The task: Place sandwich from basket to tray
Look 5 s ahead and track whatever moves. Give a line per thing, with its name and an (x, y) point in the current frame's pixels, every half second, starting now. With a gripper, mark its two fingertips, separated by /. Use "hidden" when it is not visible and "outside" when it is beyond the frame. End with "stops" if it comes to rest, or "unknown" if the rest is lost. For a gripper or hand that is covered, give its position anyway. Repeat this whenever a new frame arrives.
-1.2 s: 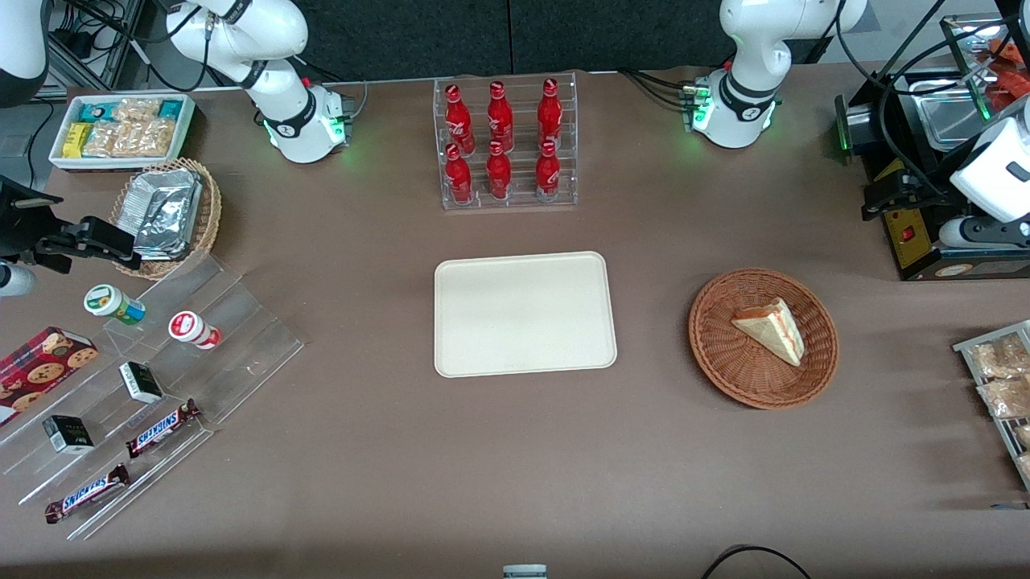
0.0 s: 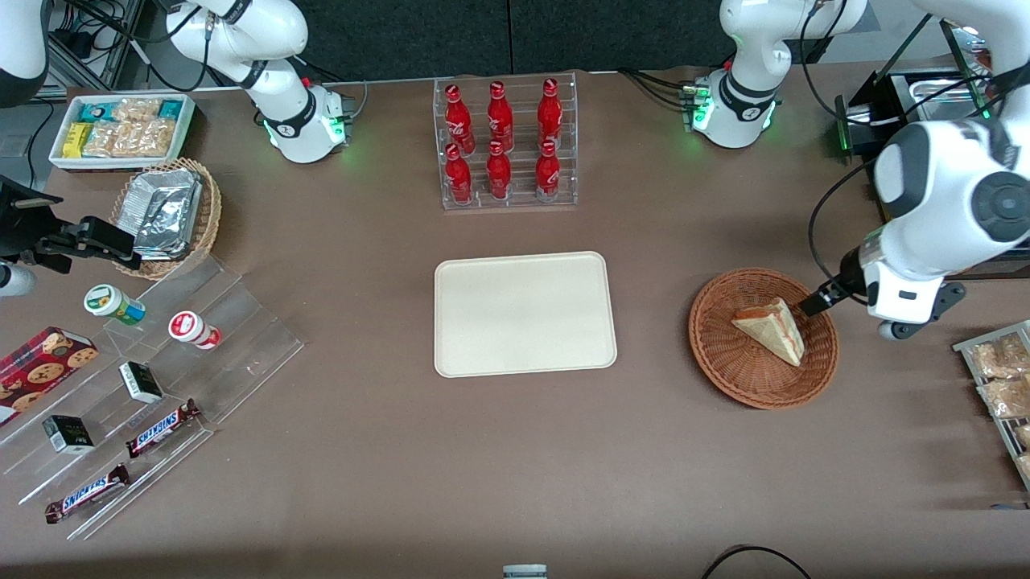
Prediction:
triangular sandwich: (772, 330) (772, 330) (772, 330) (773, 329) (773, 328) (774, 327) (731, 316) (649, 312) (578, 312) (524, 312) (520, 314)
right gripper: (801, 301)/(808, 314) (782, 319)/(791, 332) (773, 328)/(782, 341) (768, 330)/(777, 343) (769, 324)/(777, 337) (769, 319)/(777, 332) (724, 305)/(737, 314) (640, 309)/(660, 312) (568, 314)/(589, 314) (514, 314)/(535, 314) (507, 315)/(528, 315)

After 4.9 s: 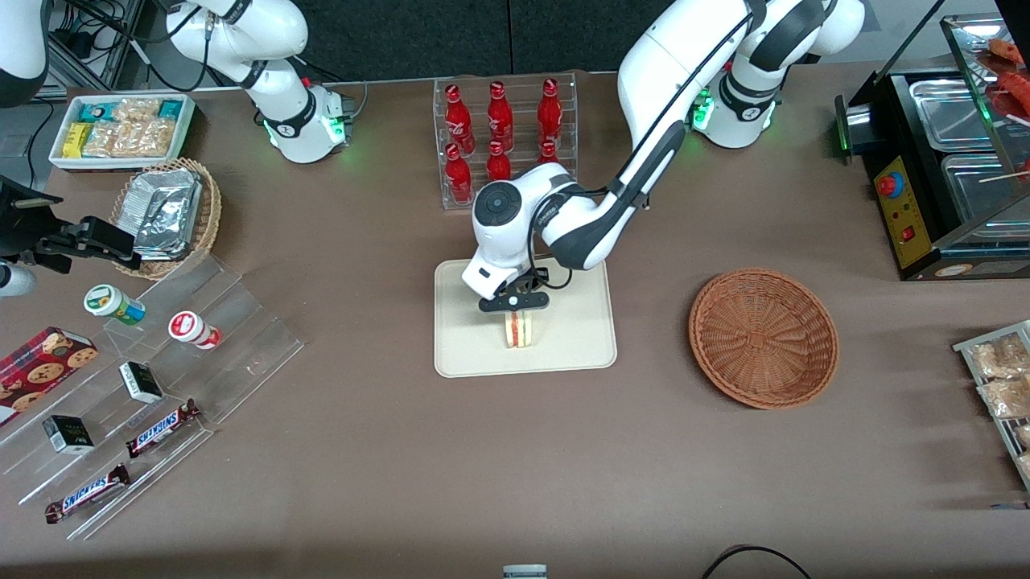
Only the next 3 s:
right gripper: (507, 315)/(528, 315) (505, 314)/(533, 314) (505, 309)/(534, 309) (569, 293)/(588, 303) (675, 266)/(683, 284) (781, 224)/(786, 244) (847, 190)/(848, 211)

